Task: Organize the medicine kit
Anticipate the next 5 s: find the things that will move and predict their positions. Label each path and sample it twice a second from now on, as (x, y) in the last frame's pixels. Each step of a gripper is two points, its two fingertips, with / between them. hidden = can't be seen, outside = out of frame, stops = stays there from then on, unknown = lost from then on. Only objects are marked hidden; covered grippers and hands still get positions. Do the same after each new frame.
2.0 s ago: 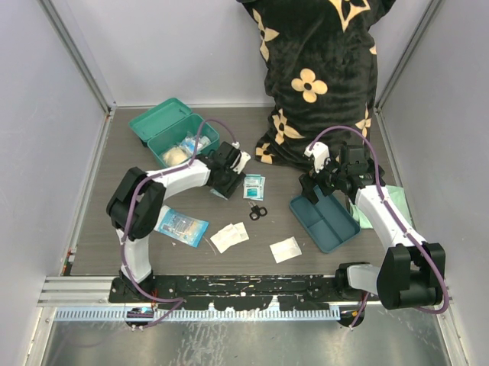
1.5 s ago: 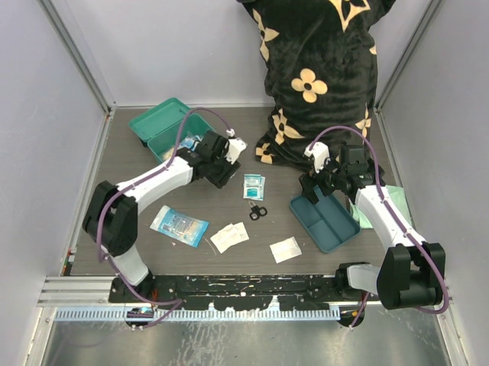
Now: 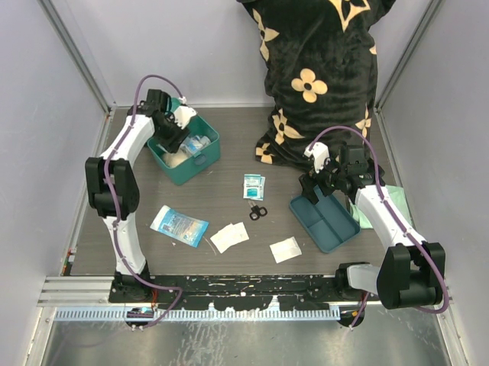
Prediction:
left gripper: (170, 152)/(174, 151) (171, 156)/(175, 154) (175, 159)/(191, 141) (173, 148)/(189, 127) (171, 150)/(186, 124) (173, 174)/(186, 144) (175, 205)/(186, 170) (177, 235)/(186, 196) (182, 237)/(193, 200) (188, 236)/(199, 202) (192, 229)/(196, 211)
right gripper: (315, 202)/(329, 193) (315, 202)/(329, 193) (315, 202)/(329, 193) (315, 202)/(329, 193) (315, 202)/(329, 193) (309, 197)/(323, 193) (301, 190)/(316, 193) (293, 183)/(309, 193) stops

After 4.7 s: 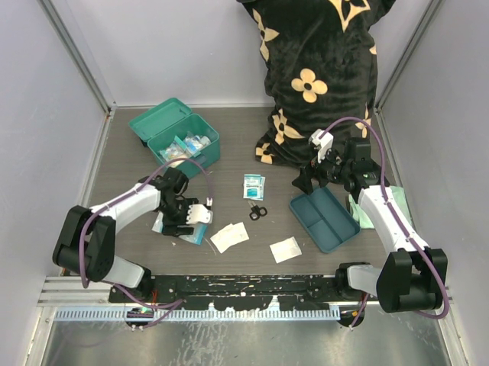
large blue and white pouch: (180, 226) (183, 225) (188, 202) (187, 172) (182, 144) (183, 142) (184, 149) stops
left gripper: (192, 232)/(196, 204) (193, 227)/(196, 218) (191, 208)/(196, 201) (187, 182)/(193, 176) (183, 152)/(189, 147) (185, 145)/(190, 141) (187, 153)/(198, 136) (187, 151)/(201, 129) (189, 149)/(200, 133) (192, 147)/(198, 140) (190, 147)/(198, 135)

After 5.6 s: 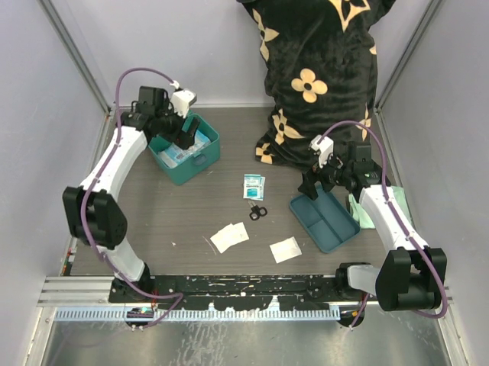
dark teal divided tray: (324, 219) (320, 220) (314, 223) (306, 215) (293, 202) (284, 199) stops
teal and white sachets: (254, 187) (254, 187) (254, 187) (254, 187) (249, 188) (244, 189) stops
small black scissors: (257, 210) (257, 210) (257, 210) (257, 210) (250, 211) (244, 212) (244, 212) (244, 212) hidden hidden hidden
left gripper: (186, 148)/(198, 121) (182, 172)/(195, 145) (180, 181)/(193, 155) (178, 188)/(191, 162) (175, 191)/(188, 165) (180, 199)/(195, 174) (193, 212)/(211, 190) (211, 228)/(228, 205) (233, 242)/(242, 214) (247, 249)/(250, 219) (242, 246)/(246, 223)
right gripper: (300, 189)/(315, 199) (305, 200)/(315, 208) (298, 208)/(305, 213) (287, 206)/(292, 209) (270, 199)/(274, 202) (266, 198)/(273, 201) (278, 197)/(290, 201) (287, 198)/(301, 204) (292, 199)/(307, 204) stops

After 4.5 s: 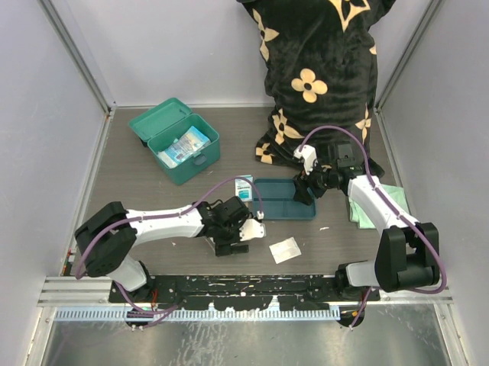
white gauze packet: hidden hidden hidden hidden hidden (235, 228) (235, 228) (234, 224) (231, 207) (238, 196) (245, 195)
left gripper: (247, 249)/(251, 219) (242, 246)/(246, 223) (238, 243)/(241, 227) (239, 239)/(241, 225) (240, 236)/(242, 223) (241, 232)/(242, 221) (240, 230)/(241, 224) (231, 226)/(232, 223) (228, 210)/(230, 208) (233, 200)/(235, 197) (238, 199)/(240, 196)
right gripper: (296, 199)/(310, 204) (296, 200)/(310, 205) (296, 200)/(310, 206) (295, 201)/(310, 206) (295, 201)/(310, 206) (295, 201)/(309, 207) (295, 201)/(309, 207) (293, 200)/(306, 203) (278, 190)/(285, 176) (263, 188)/(265, 168) (256, 193)/(256, 178)

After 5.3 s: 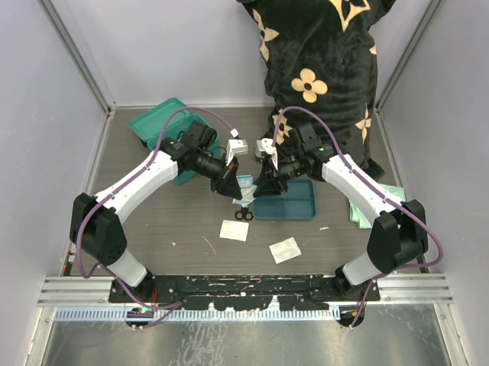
white gauze packet: (245, 196) (255, 199) (268, 203) (272, 200) (272, 207) stops
left gripper: (239, 199)/(241, 197) (235, 194)/(237, 182) (230, 188)/(231, 162) (230, 187)/(231, 162) (229, 187)/(231, 162) (229, 187)/(231, 162) (228, 189)/(231, 165) (225, 193)/(231, 171) (223, 198)/(231, 178) (229, 210)/(236, 188) (240, 230)/(246, 202)
right gripper: (254, 195)/(254, 184) (262, 199)/(263, 195) (274, 205)/(275, 202) (275, 202)/(277, 199) (274, 208)/(276, 206) (272, 209)/(275, 204) (270, 209)/(274, 201) (269, 209)/(275, 195) (269, 208)/(275, 190) (275, 204)/(282, 184) (287, 195)/(295, 176)

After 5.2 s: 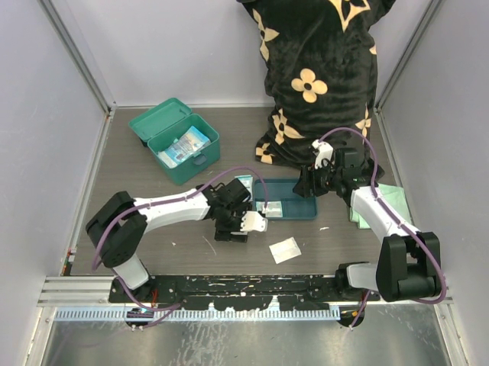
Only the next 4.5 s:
white gauze packet: (234, 230) (234, 230) (233, 229) (232, 227) (232, 224) (231, 221) (231, 221) (231, 221) (233, 216) (242, 197)
left gripper: (246, 240)/(251, 209) (242, 237)/(245, 216) (237, 234)/(239, 221) (233, 230)/(237, 218) (229, 225)/(235, 211) (225, 220)/(234, 204) (227, 223)/(239, 206) (227, 219)/(233, 213) (228, 214)/(231, 211) (231, 196)/(234, 193)
right gripper: (293, 191)/(302, 172) (293, 191)/(302, 172) (293, 191)/(301, 172) (288, 194)/(298, 176) (282, 198)/(293, 181) (276, 201)/(288, 185) (277, 202)/(288, 186) (277, 202)/(288, 186) (275, 201)/(286, 185) (265, 197)/(275, 180)

